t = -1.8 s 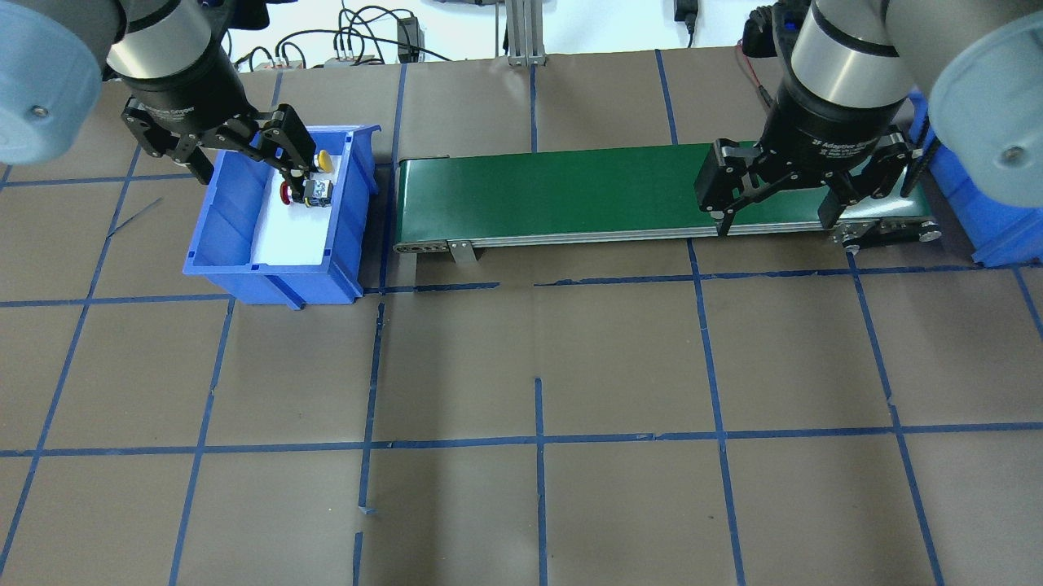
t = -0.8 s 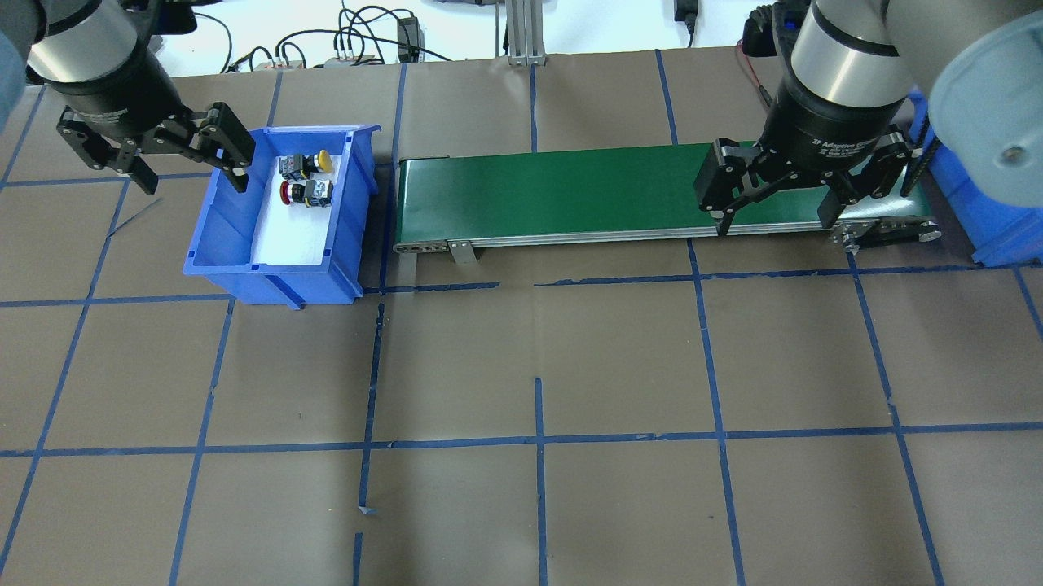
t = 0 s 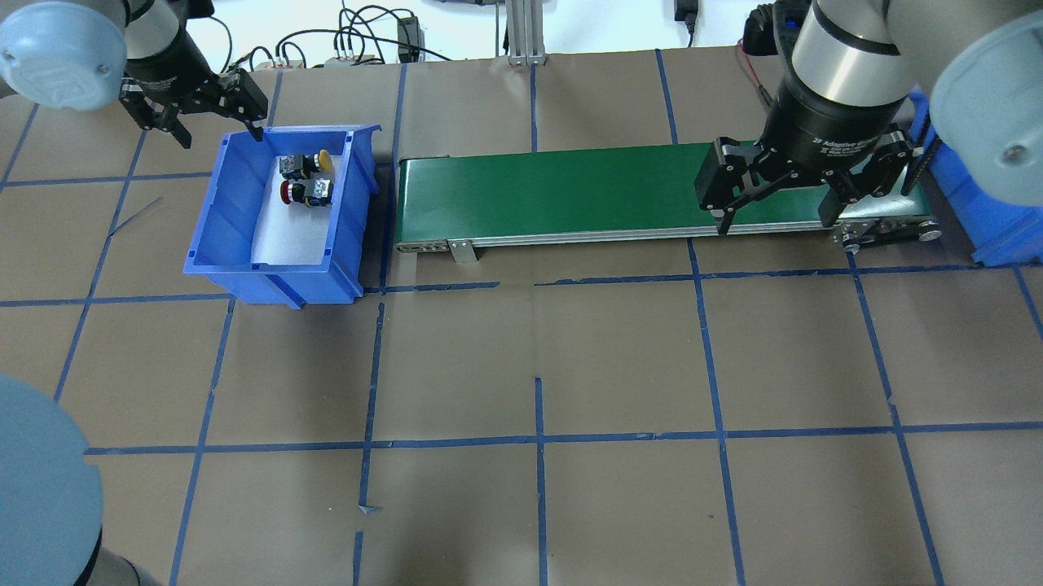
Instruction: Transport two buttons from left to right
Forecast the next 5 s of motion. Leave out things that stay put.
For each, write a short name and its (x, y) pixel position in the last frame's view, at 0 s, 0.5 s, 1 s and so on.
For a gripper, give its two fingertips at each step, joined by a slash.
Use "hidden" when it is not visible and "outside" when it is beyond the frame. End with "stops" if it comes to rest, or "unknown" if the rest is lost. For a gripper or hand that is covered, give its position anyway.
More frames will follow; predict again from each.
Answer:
red push button: (306, 192) (306, 192) (306, 192) (306, 192) (306, 192) (306, 192) (306, 192) (306, 192) (306, 192) (306, 192) (293, 174)
robot's left gripper: (192, 143)/(258, 136) (239, 160)/(299, 152) (260, 170)/(314, 164) (270, 172)/(320, 173) (274, 176)/(323, 179) (280, 179)/(328, 182) (280, 180)/(329, 183) (281, 182)/(330, 185) (284, 186)/(333, 188) (288, 187)/(333, 189) (275, 172)/(319, 174)

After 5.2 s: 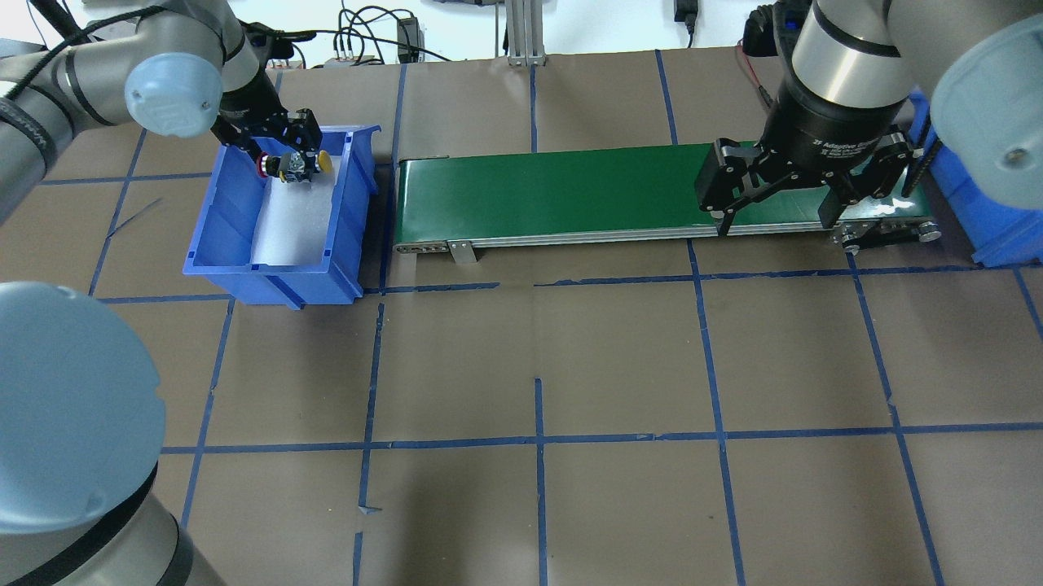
red push button: (287, 166) (318, 136) (350, 129) (410, 151) (461, 172) (474, 182) (483, 182) (492, 181) (501, 180) (511, 179) (519, 179)
robot's left gripper: (265, 161)/(311, 164) (269, 126)/(323, 125) (366, 131)/(420, 127) (430, 157)/(478, 155) (435, 165)/(483, 165) (415, 170)/(473, 169) (315, 141)/(376, 137) (233, 137)/(295, 132) (245, 146)/(301, 138) (259, 149)/(310, 143) (265, 152)/(315, 146)
robot's right gripper: (725, 227)/(820, 221) (725, 227)/(820, 221) (725, 227)/(820, 221) (724, 228)/(820, 221) (725, 228)/(820, 221) (725, 227)/(821, 221) (724, 226)/(820, 220) (721, 219)/(816, 214) (715, 213)/(801, 191) (711, 221)/(787, 186) (704, 230)/(746, 173)

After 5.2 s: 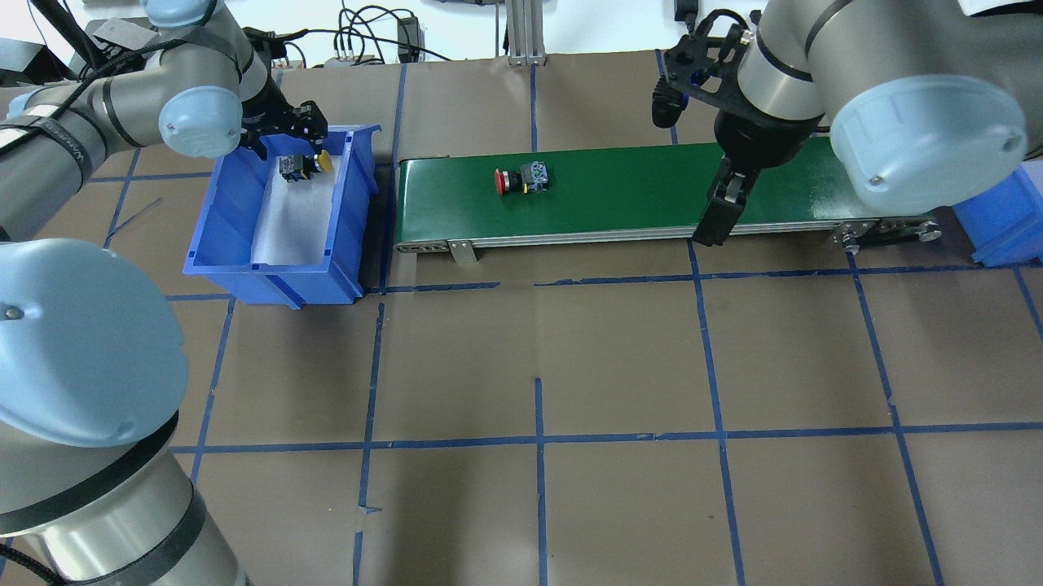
red push button: (521, 179) (529, 179) (540, 177) (548, 177) (556, 177) (565, 175) (576, 167) (588, 160) (653, 93) (712, 53) (929, 95)
yellow push button: (305, 164) (305, 164) (305, 164) (305, 164) (305, 164) (305, 164) (305, 164) (305, 164) (306, 161) (289, 135) (293, 112)
robot's left gripper: (267, 154)/(317, 148) (271, 156)/(321, 151) (274, 158)/(323, 153) (273, 158)/(325, 153) (279, 162)/(331, 156) (280, 164)/(331, 158) (279, 164)/(330, 159) (280, 164)/(331, 159) (285, 163)/(328, 159) (265, 134)/(311, 130) (261, 110)/(314, 107)
robot's right gripper: (702, 239)/(728, 178) (677, 227)/(674, 166) (627, 181)/(620, 128) (608, 183)/(602, 135) (595, 194)/(588, 148) (589, 198)/(582, 153) (594, 185)/(588, 158) (610, 163)/(606, 143) (668, 104)/(672, 81) (721, 75)/(744, 61) (937, 111)/(965, 105)

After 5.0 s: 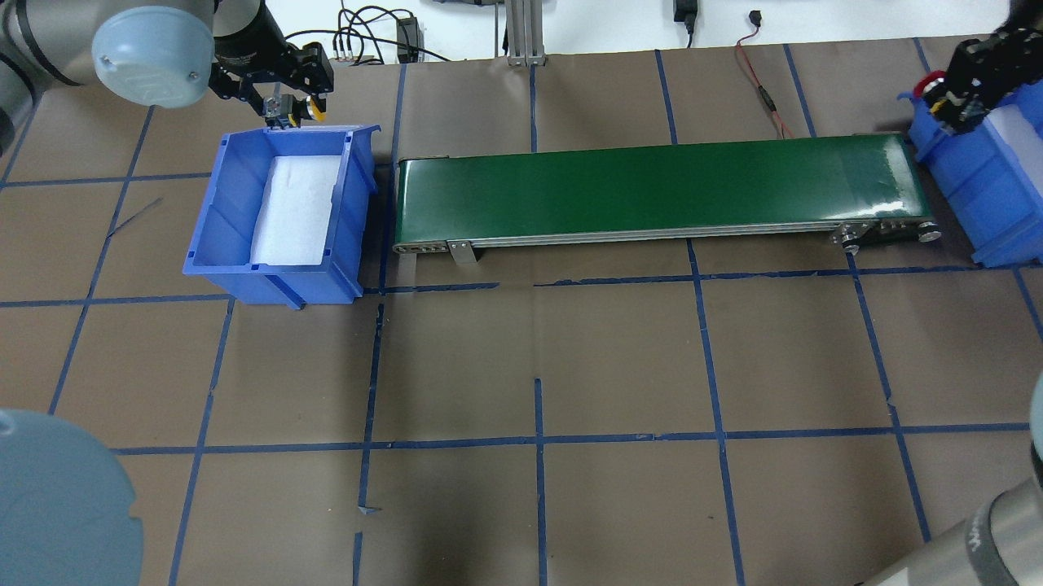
red push button: (944, 98) (1014, 125) hidden (1040, 145) (1037, 160) stops
yellow push button: (293, 111) (356, 119) (435, 153) (450, 169) (452, 184) (459, 184) (466, 184) (475, 184) (484, 183) (494, 182) (502, 182)
robot's left gripper: (264, 109)/(318, 106) (360, 121)/(411, 117) (412, 150)/(460, 149) (428, 165)/(474, 164) (413, 173)/(470, 172) (360, 163)/(422, 162) (281, 169)/(350, 172) (217, 203)/(294, 208) (207, 198)/(286, 202) (177, 189)/(255, 194) (172, 188)/(250, 192)
robot's right gripper: (949, 114)/(978, 109) outside outside outside outside (1039, 187)/outside (1040, 188)/outside (1041, 186)/outside outside (1026, 121)/outside (915, 74)/(962, 62)

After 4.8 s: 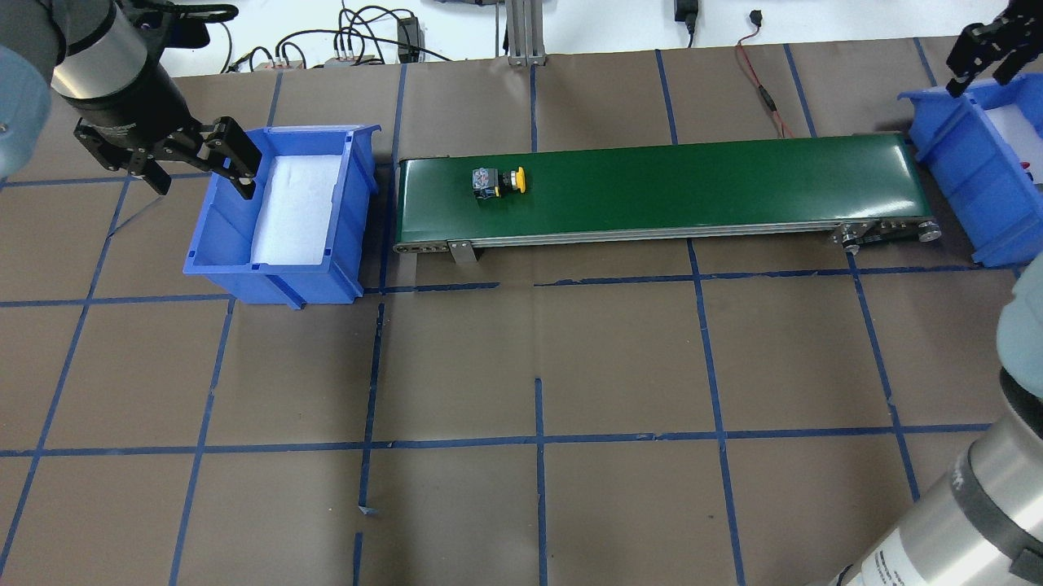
yellow push button: (499, 182) (506, 181) (512, 181) (520, 181) (529, 181) (537, 181) (545, 180) (552, 179) (559, 179) (566, 179) (575, 179)
robot's left gripper: (172, 188)/(250, 192) (173, 187)/(251, 190) (172, 191)/(250, 194) (175, 200)/(252, 204) stops
robot's right gripper: (965, 90)/(1010, 78) (866, 74)/(919, 64) (816, 103)/(892, 93) (799, 120)/(879, 116) (772, 121)/(854, 119) (712, 132)/(790, 126) (671, 151)/(733, 119) (666, 193)/(698, 141) (666, 205)/(676, 150) (607, 197)/(612, 148) (590, 186)/(595, 140)

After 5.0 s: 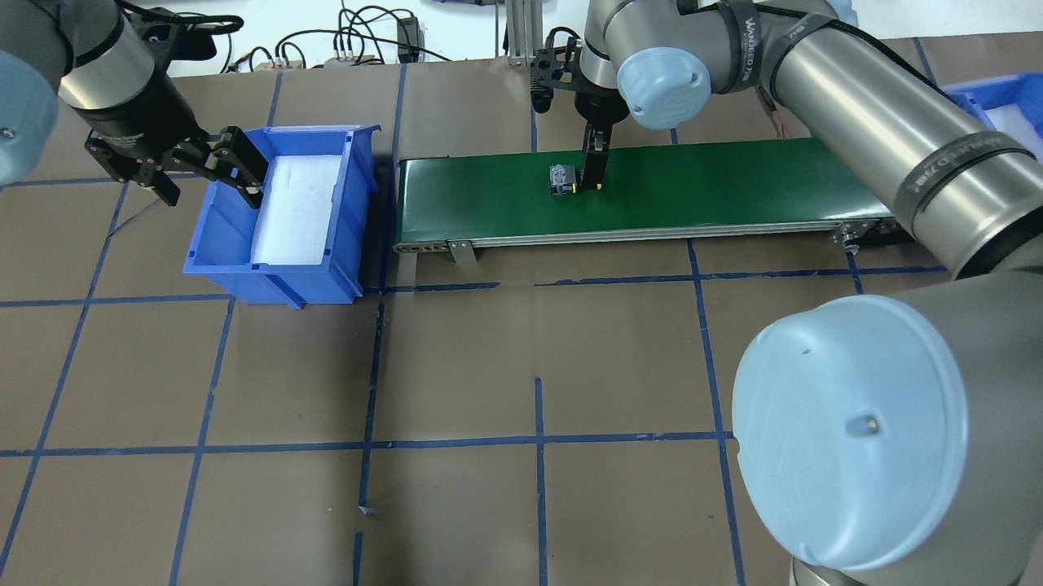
yellow push button: (575, 179) (583, 178) (591, 178) (614, 169) (676, 139) (739, 109) (935, 121) hidden hidden hidden (1027, 137)
robot's right gripper: (589, 186)/(594, 141) (585, 197)/(590, 152) (587, 196)/(590, 160) (593, 182)/(594, 162) (631, 144)/(634, 124) (768, 95)/(782, 77) (965, 110)/(986, 100) outside outside (1037, 116)/outside (1015, 121)/(1035, 114)

